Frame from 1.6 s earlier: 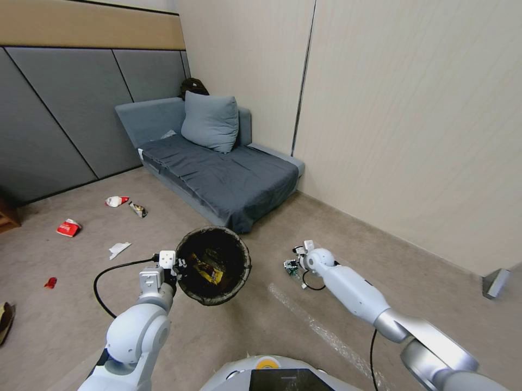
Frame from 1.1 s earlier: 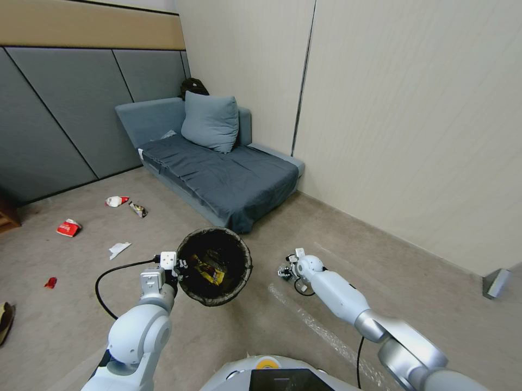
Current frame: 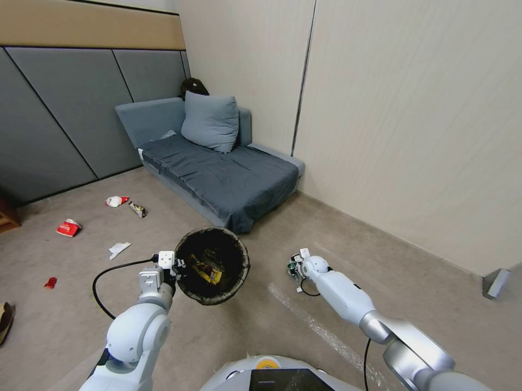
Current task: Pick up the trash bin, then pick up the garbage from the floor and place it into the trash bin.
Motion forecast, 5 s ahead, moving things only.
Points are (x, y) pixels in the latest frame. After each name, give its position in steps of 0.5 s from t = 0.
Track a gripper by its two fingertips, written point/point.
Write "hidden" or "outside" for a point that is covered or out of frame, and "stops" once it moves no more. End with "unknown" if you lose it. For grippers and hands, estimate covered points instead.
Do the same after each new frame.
clear plastic bottle with green label: (294, 273) (300, 259) (300, 237) (279, 209) (235, 213) (207, 234) (201, 248) (205, 266) (209, 272) (214, 275) (219, 278)
robot's right gripper: (295, 271)/(289, 272) (298, 263)/(295, 264) (304, 236)/(299, 237) (281, 204)/(276, 205) (229, 207)/(224, 209) (201, 231)/(195, 233) (197, 245)/(191, 248) (209, 244)/(191, 252) (212, 235)/(187, 244) (272, 171)/(247, 177) (364, 180)/(334, 185)

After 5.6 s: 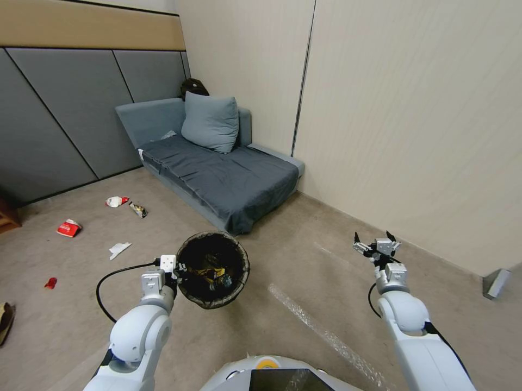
crumpled white tissue: (118, 249) (118, 249) (129, 243) (146, 236) (164, 228) (187, 220) (208, 214) (223, 211) (239, 209) (248, 208) (248, 210)
robot's right gripper: (385, 232)/(355, 233) (374, 234)/(345, 234) (371, 236)/(342, 235) (369, 240)/(341, 239) stops

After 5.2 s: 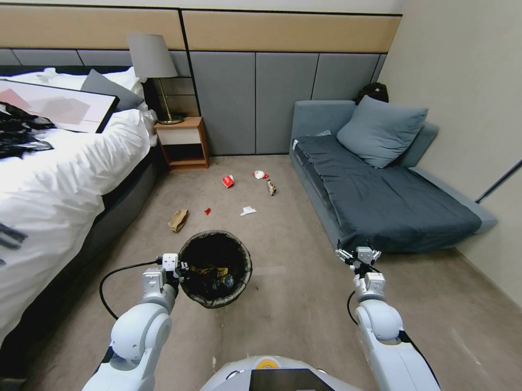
crumpled white tissue: (248, 211) (249, 221) (248, 233) (247, 248) (247, 267) (246, 287) (245, 303) (245, 307) stops

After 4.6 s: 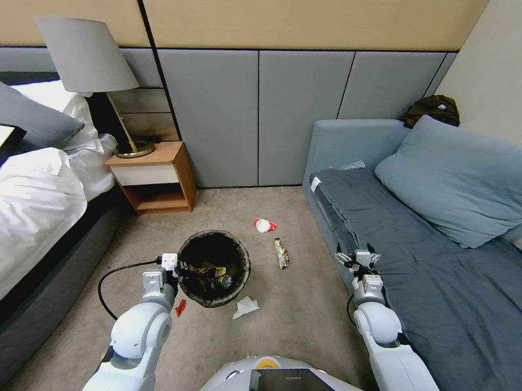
crumpled white tissue: (245, 307) (245, 307) (245, 307) (245, 307) (245, 307) (245, 307) (250, 306) (255, 305) (263, 305) (270, 305) (272, 305)
robot's right gripper: (366, 244)/(338, 243) (364, 245)/(336, 245) (362, 245)/(334, 245) (363, 246)/(335, 247) (363, 247)/(335, 247) (362, 247)/(334, 247) (361, 247)/(333, 247) (360, 247)/(332, 248) (359, 248)/(332, 248) (359, 247)/(331, 248) (351, 247)/(325, 249)

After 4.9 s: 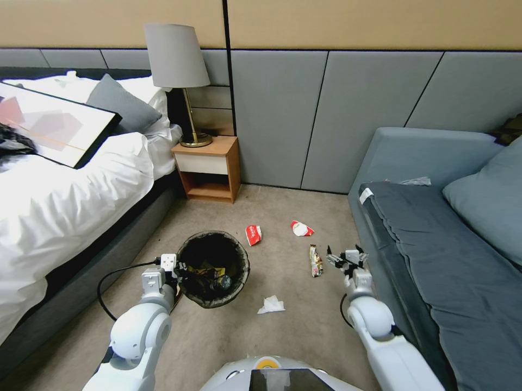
robot's right gripper: (355, 245)/(328, 246) (326, 261)/(305, 267) (316, 273)/(298, 281) (300, 283)/(284, 295) (286, 275)/(273, 290) (271, 280)/(257, 295) (271, 294)/(256, 310) (281, 301)/(266, 316) (281, 298)/(267, 313) (280, 300)/(266, 315) (276, 301)/(264, 312)

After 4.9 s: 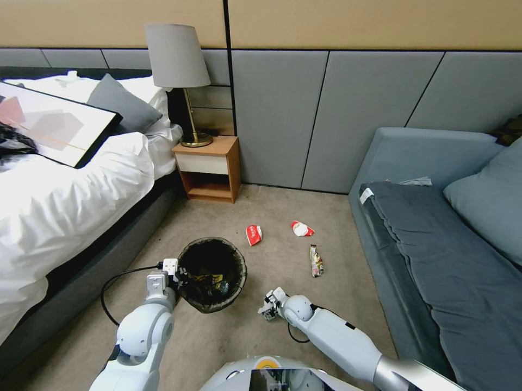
crumpled white tissue: (272, 305) (272, 305) (281, 299) (286, 297) (288, 295) (282, 272) (275, 242) (257, 228) (223, 236) (209, 245) (209, 255)
robot's right gripper: (276, 301)/(263, 314) (278, 301)/(267, 312) (286, 296)/(280, 302) (284, 299)/(284, 299) (285, 297)/(285, 297) (282, 282)/(282, 282) (276, 245)/(276, 245) (239, 220)/(239, 220) (209, 230)/(209, 230) (204, 252)/(204, 252) (210, 263)/(204, 266)

